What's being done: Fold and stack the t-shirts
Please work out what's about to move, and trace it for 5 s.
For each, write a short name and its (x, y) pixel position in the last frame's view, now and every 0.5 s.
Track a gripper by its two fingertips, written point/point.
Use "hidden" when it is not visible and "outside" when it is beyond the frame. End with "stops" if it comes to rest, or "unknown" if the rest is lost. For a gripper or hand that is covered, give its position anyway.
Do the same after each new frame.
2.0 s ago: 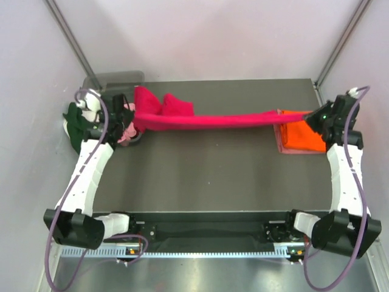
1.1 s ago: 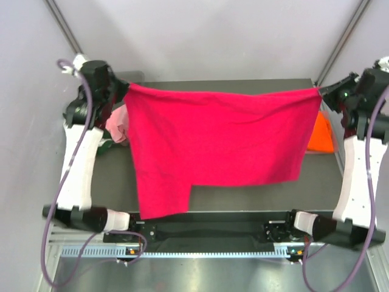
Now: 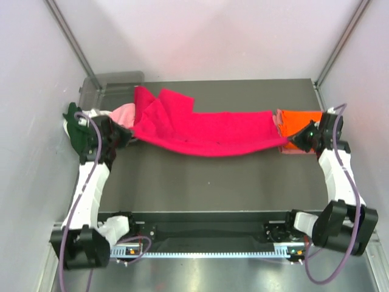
bright crimson t-shirt: (202, 129) (201, 146) (201, 157) stops
crumpled dark red t-shirt: (146, 108) (146, 108) (146, 108) (146, 108) (146, 108) (146, 108) (145, 108) (143, 109) (129, 108) (110, 109) (107, 109)
robot's left gripper: (132, 131)/(132, 131) (129, 161)/(129, 161) (122, 183)/(131, 166) (130, 160)/(143, 147) (143, 130)/(157, 121) (148, 114)/(165, 110) (135, 109)/(150, 107) (139, 112)/(139, 112) (99, 114)/(100, 112) (115, 104)/(132, 92) (146, 110)/(164, 103)
robot's right gripper: (290, 139)/(290, 139) (292, 166)/(292, 166) (294, 167)/(302, 177) (286, 153)/(293, 158) (263, 133)/(268, 135) (259, 126)/(264, 128) (257, 126)/(262, 128) (256, 124)/(261, 126) (256, 123)/(260, 125) (256, 124)/(262, 126) (267, 123)/(272, 125)

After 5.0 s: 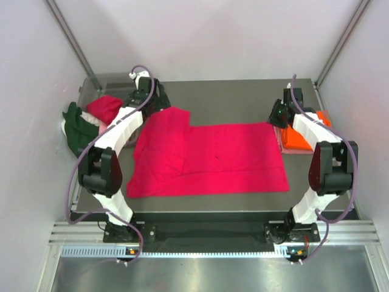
robot's left gripper: (146, 110)/(165, 103) (149, 107)/(166, 102) (149, 108)/(165, 103) (152, 110)/(169, 105) (150, 107)/(167, 102) (150, 108)/(167, 103) (153, 108)/(168, 104) (156, 106)/(159, 105) (156, 108)/(156, 108) (156, 103)/(156, 103) (147, 110)/(147, 110)
robot's right gripper: (268, 122)/(273, 124) (276, 128)/(280, 130) (277, 127)/(282, 129) (267, 120)/(273, 122) (262, 122)/(271, 124) (263, 122)/(270, 124) (264, 122)/(269, 124) (266, 123)/(267, 123) (266, 123)/(266, 123) (268, 122)/(268, 122) (271, 130)/(271, 130)

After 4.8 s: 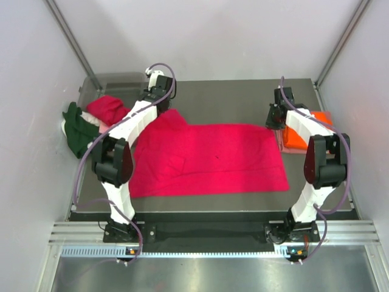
bright crimson t-shirt: (202, 159) (205, 162) (207, 167) (208, 170) (208, 171) (208, 171) (208, 171) (208, 172) (208, 172) (208, 171) (208, 168)
robot's left gripper: (151, 107)/(151, 107) (146, 120)/(146, 120) (138, 131)/(138, 131) (136, 144)/(136, 144) (136, 159)/(136, 159) (134, 168)/(143, 164) (124, 170)/(141, 159) (141, 159)/(161, 152) (154, 154)/(169, 149) (155, 160)/(167, 156) (160, 147)/(171, 144)
robot's right gripper: (269, 128)/(269, 128) (275, 133)/(275, 133) (278, 143)/(278, 143) (279, 145)/(279, 145) (279, 154)/(279, 154) (278, 156)/(286, 161) (282, 150)/(291, 156) (267, 143)/(275, 145) (267, 149)/(273, 151) (267, 149)/(272, 151) (267, 137)/(273, 140)

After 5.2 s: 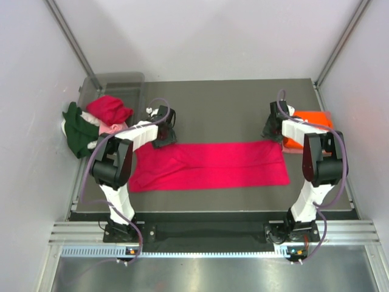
robot's left gripper: (160, 147)/(171, 144) (158, 151)/(170, 147) (148, 152)/(160, 146) (147, 164)/(159, 159) (147, 168)/(159, 163) (147, 168)/(159, 162) (145, 169)/(156, 162) (145, 169)/(156, 163) stops
robot's right gripper: (266, 137)/(273, 140) (264, 142)/(272, 144) (199, 147)/(206, 147) (171, 157)/(178, 157) (175, 174)/(179, 174) (170, 176)/(174, 173) (163, 164)/(170, 162) (169, 170)/(175, 168) (180, 185)/(184, 181) (163, 169)/(169, 164) (161, 167)/(168, 163)

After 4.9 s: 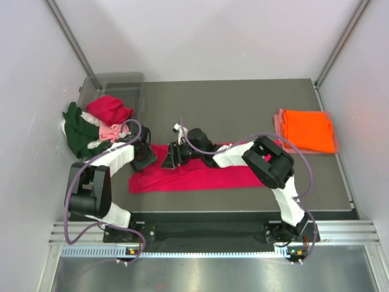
robot's left gripper: (143, 171)/(154, 164) (143, 171)/(153, 164) (142, 171)/(153, 164) (142, 171)/(152, 164) (142, 171)/(152, 164) (142, 171)/(152, 164) (145, 170)/(155, 164) (150, 182)/(159, 176) (141, 192)/(150, 184) (152, 204)/(159, 195) (156, 193)/(160, 184)
robot's right gripper: (161, 166)/(168, 163) (161, 166)/(168, 164) (165, 186)/(170, 182) (165, 190)/(167, 182) (156, 183)/(162, 176) (157, 209)/(160, 200) (174, 185)/(179, 178) (190, 181)/(196, 175) (203, 170)/(211, 165) (227, 158)/(237, 156) (248, 169)/(260, 171)

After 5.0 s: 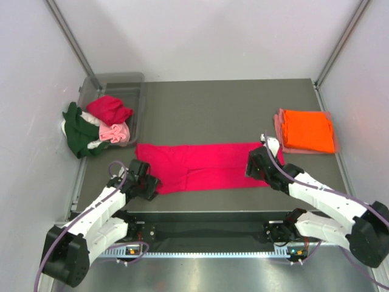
bright crimson t-shirt: (207, 167) (208, 166) (208, 166) (209, 165) (213, 164) (219, 160) (205, 156) (189, 161) (189, 157) stops
robot's left gripper: (156, 193)/(160, 184) (156, 187)/(159, 178) (155, 185)/(158, 176) (156, 182)/(159, 174) (164, 167)/(167, 160) (177, 144)/(181, 140) (180, 131)/(184, 128) (181, 125)/(184, 122) (180, 115)/(184, 112) (174, 107)/(184, 100) (170, 107)/(180, 101)
robot's right gripper: (248, 169)/(260, 171) (261, 175)/(272, 180) (272, 177)/(282, 183) (277, 180)/(277, 180) (272, 183)/(272, 183) (252, 190)/(252, 190) (207, 199)/(207, 199) (158, 192)/(173, 191) (202, 146)/(214, 148) (219, 144)/(230, 146) (211, 130)/(219, 133)

